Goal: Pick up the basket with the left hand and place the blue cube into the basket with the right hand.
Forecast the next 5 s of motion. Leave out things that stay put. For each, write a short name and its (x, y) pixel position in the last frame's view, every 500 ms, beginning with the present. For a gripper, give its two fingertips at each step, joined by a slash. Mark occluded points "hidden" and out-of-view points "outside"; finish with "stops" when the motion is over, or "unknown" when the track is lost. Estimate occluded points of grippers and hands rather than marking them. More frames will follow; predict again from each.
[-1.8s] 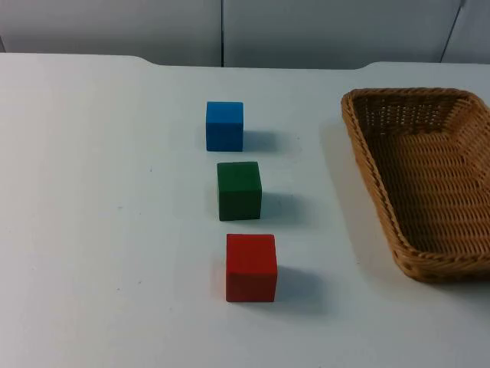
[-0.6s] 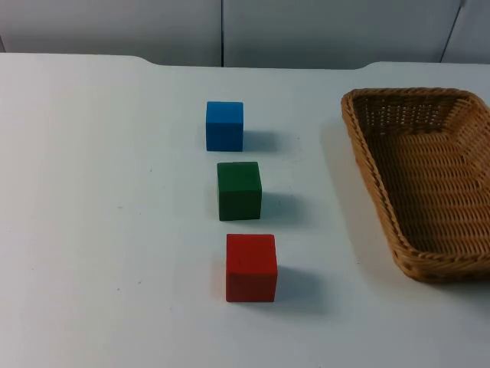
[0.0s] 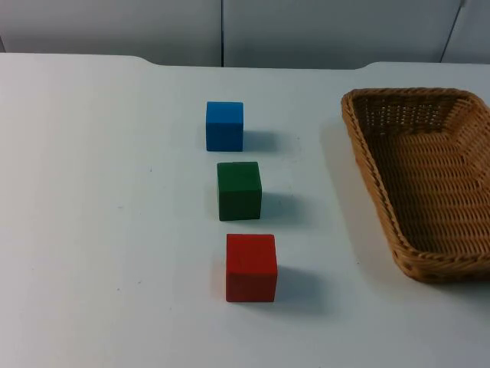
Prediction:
brown wicker basket: (444, 176) (444, 176) (444, 176) (444, 176) (444, 176) (444, 176) (444, 176) (452, 177) (456, 178) (455, 194) (456, 195)
robot's left gripper: outside outside (27, 13)/outside outside (335, 62)/(412, 53) (352, 107)/(424, 97) (367, 143)/(437, 138) (370, 169)/(439, 169) (359, 182)/(424, 185) (385, 181)/(400, 181) (388, 179)/(398, 178)

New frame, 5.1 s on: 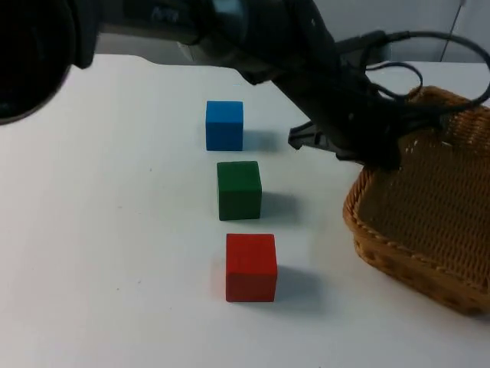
brown wicker basket: (456, 192) (406, 72) (262, 35) (163, 96) (65, 157) (43, 157) (21, 157) stops
robot's left gripper: (391, 164)/(402, 163) (334, 43)/(344, 39) outside outside/(2, 24) outside outside outside stops
robot's right gripper: outside outside outside outside outside outside outside outside outside (196, 69)/(263, 71) (199, 87)/(262, 94)

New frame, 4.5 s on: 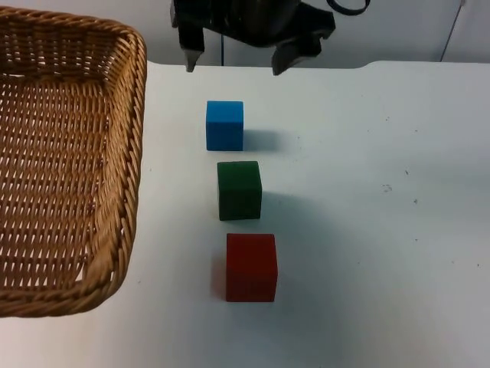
blue cube: (224, 126) (224, 126) (224, 126) (224, 126) (228, 69) (232, 11) hidden (53, 0) (44, 58) (41, 114) (39, 137)
robot's right gripper: (196, 69)/(263, 71) (199, 87)/(262, 94) (199, 93)/(258, 100) (202, 120)/(254, 126) (212, 125)/(246, 129) (214, 55)/(250, 58) outside outside (6, 50)/(58, 42) (17, 117)/(64, 105) outside/(59, 110)

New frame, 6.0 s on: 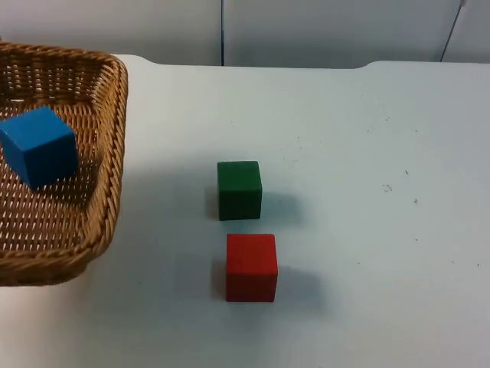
brown wicker basket: (17, 161) (31, 190) (41, 212) stops
blue cube: (38, 147) (53, 178) (63, 201) stops

